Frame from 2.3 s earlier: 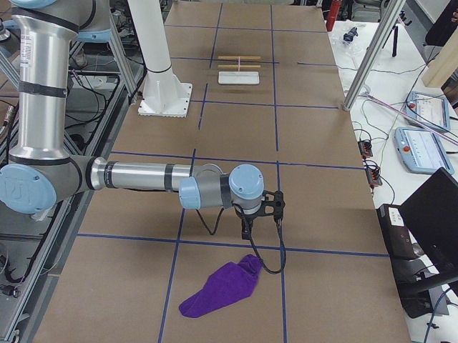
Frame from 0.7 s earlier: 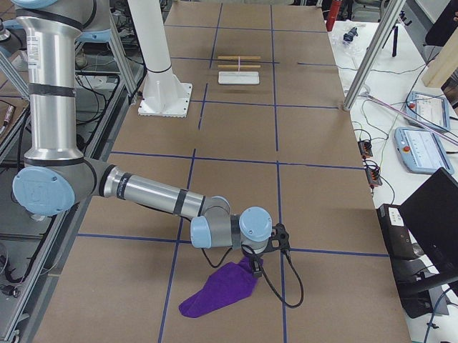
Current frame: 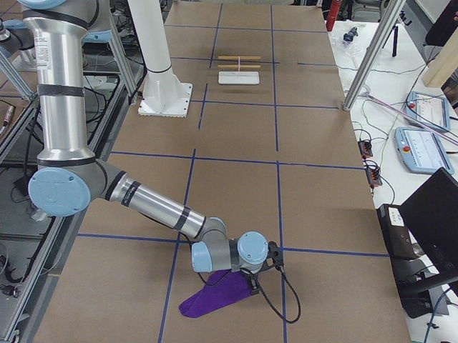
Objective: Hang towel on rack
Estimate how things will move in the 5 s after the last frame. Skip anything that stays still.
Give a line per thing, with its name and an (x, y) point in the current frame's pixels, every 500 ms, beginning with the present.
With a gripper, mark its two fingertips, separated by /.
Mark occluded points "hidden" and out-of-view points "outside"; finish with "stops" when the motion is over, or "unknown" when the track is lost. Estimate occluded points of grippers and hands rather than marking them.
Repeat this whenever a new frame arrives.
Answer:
purple towel: (225, 287) (225, 287) (225, 287) (231, 281) (237, 276) (248, 257) (270, 211) (293, 165) (304, 125) (287, 100) (270, 75)
robot's left gripper: outside outside outside outside outside outside outside outside (287, 5)/(283, 9) (285, 31)/(286, 31) (279, 44)/(285, 38)
robot's right gripper: (244, 262)/(252, 287) (237, 265)/(244, 289) (232, 268)/(238, 292) (232, 273)/(237, 290) (238, 276)/(239, 279) (259, 254)/(260, 257) (310, 209)/(312, 212) (325, 153)/(327, 155) (307, 108)/(308, 110) (284, 77)/(286, 79) (271, 64)/(272, 66)

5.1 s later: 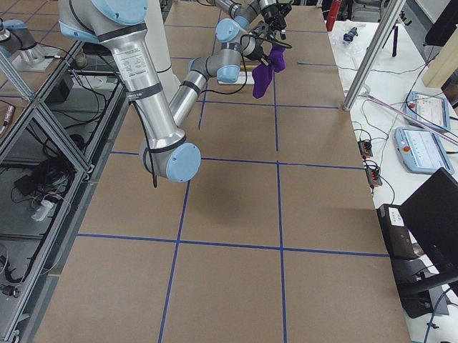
purple towel: (267, 71) (264, 67) (261, 64) (260, 63) (259, 63) (259, 66) (258, 69) (261, 69) (264, 65) (264, 63) (250, 66)
robot's left gripper: (277, 47)/(285, 40) (269, 57)/(281, 47) (269, 58)/(281, 48) (268, 57)/(280, 47) (266, 58)/(275, 51) (269, 55)/(269, 55) (269, 55)/(269, 55) (269, 55)/(269, 54) (269, 53)/(269, 53) (273, 48)/(273, 47) (263, 48)/(264, 48)
robot's right gripper: (270, 63)/(271, 64) (265, 57)/(266, 59) (262, 55)/(263, 56) (261, 54)/(262, 56) (261, 55)/(262, 56) (259, 53)/(263, 58) (252, 52)/(262, 65) (241, 63)/(251, 76) (231, 90)/(238, 107) (239, 124)/(244, 143) (238, 162)/(245, 179)

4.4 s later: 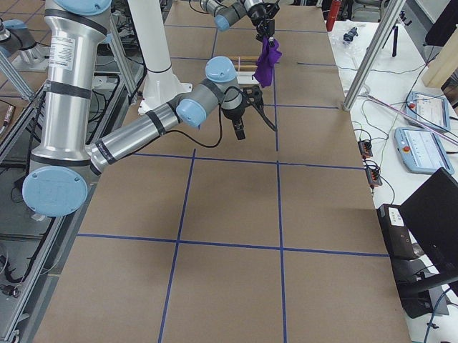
purple towel: (267, 63) (253, 65) (239, 68) (239, 67) (242, 65) (245, 63) (247, 63) (248, 66) stops
robot's left gripper: (273, 49)/(273, 49) (267, 47)/(267, 47) (249, 52)/(249, 52) (245, 43)/(245, 43) (250, 38)/(250, 38) (255, 38)/(255, 38) (255, 44)/(255, 45) (254, 43)/(256, 46) (251, 39)/(255, 46) (256, 30)/(258, 38) (263, 18)/(262, 27)
robot's right gripper: (238, 116)/(242, 135) (239, 156)/(245, 173) (237, 172)/(243, 192) (240, 174)/(245, 194) (241, 174)/(245, 194) (241, 173)/(245, 194) (241, 173)/(246, 193) (241, 173)/(246, 193) (242, 173)/(246, 194) (241, 176)/(245, 197) (239, 191)/(242, 214)

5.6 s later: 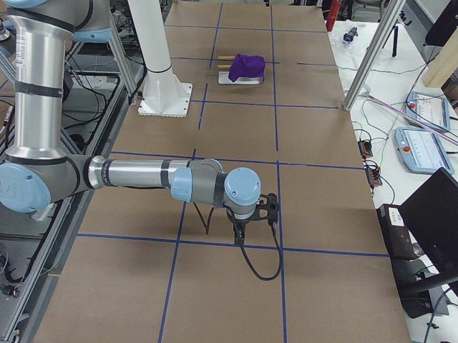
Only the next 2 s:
robot's left gripper: outside/(269, 8) outside/(265, 1) outside/(261, 2) stops

